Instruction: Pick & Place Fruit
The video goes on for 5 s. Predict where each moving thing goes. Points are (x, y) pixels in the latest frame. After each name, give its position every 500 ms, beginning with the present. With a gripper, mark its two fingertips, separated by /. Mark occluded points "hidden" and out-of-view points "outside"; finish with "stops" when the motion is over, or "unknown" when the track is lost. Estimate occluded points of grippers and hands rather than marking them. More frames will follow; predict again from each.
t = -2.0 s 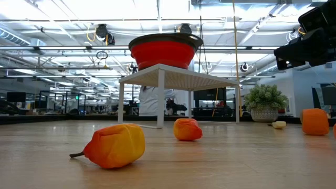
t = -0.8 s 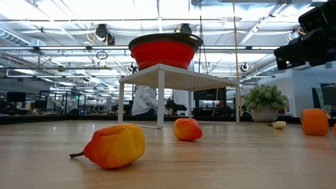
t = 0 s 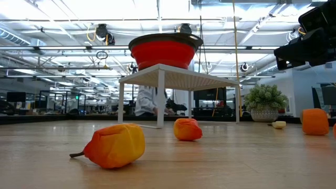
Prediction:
orange-red toy pear: hidden hidden (151, 18) (154, 30) hidden hidden hidden hidden hidden hidden hidden
robot's left gripper: outside (152, 7)/(155, 3) (154, 19)/(156, 14) (157, 39)/(159, 35) (157, 44)/(159, 40) (157, 47)/(159, 42) (156, 48)/(160, 41) (155, 28)/(161, 14) (151, 3)/outside outside outside
robot's right gripper: (277, 67)/(277, 67) (277, 67)/(277, 67) (277, 67)/(277, 67) (277, 67)/(277, 67) (277, 67)/(277, 67) (277, 67)/(277, 67) (277, 67)/(277, 67) (275, 56)/(275, 56) (273, 42)/(273, 42) stops

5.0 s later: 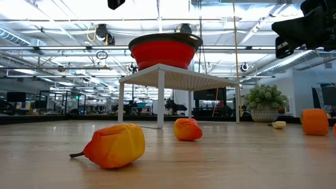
yellow-red toy pear with stem: (114, 146) (114, 146) (114, 146) (114, 146) (114, 146) (114, 146) (114, 146) (114, 146) (114, 146) (115, 146) (118, 136)
robot's left gripper: outside outside outside outside outside (123, 21)/outside (145, 79)/(119, 54) (145, 105)/(108, 87) (143, 127)/(106, 124) (145, 142)/(110, 146) (148, 150)/(129, 155)
robot's right gripper: (273, 40)/(273, 40) (273, 40)/(273, 40) (273, 40)/(273, 40) (267, 44)/(267, 44) (267, 44)/(267, 44) (267, 45)/(267, 45) (267, 45)/(267, 45) (267, 45)/(267, 45) (267, 47)/(267, 47) (267, 50)/(267, 50) (267, 50)/(267, 50)

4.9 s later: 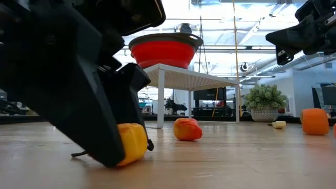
yellow-red toy pear with stem: (117, 145) (126, 100) hidden hidden hidden hidden hidden hidden hidden (175, 1) hidden
robot's left gripper: (150, 150)/(125, 156) (148, 111)/(141, 107) outside outside outside outside outside outside outside (182, 3)/outside (173, 20)/(177, 16)

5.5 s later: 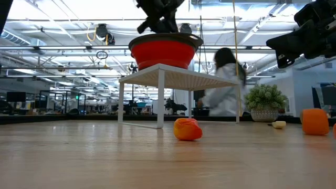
robot's left gripper: (174, 39)/(178, 37) (176, 53)/(181, 51) (173, 57)/(177, 55) (171, 55)/(180, 52) (181, 0)/outside outside outside outside (190, 44)/(208, 31) (181, 46)/(202, 34) (179, 75)/(222, 51)

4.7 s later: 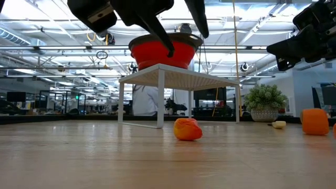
orange-red toy pear: (187, 129) (187, 129) (187, 129) (187, 129) (186, 129) (181, 128) (177, 128) (205, 103) (311, 14) hidden hidden
robot's left gripper: (180, 50)/(208, 34) (187, 101)/(231, 76) (192, 112)/(220, 98) (192, 112)/(213, 102) (175, 119)/(212, 104) (160, 139)/(193, 128) (172, 133)/(187, 128) (194, 126)/(214, 117) outside outside outside

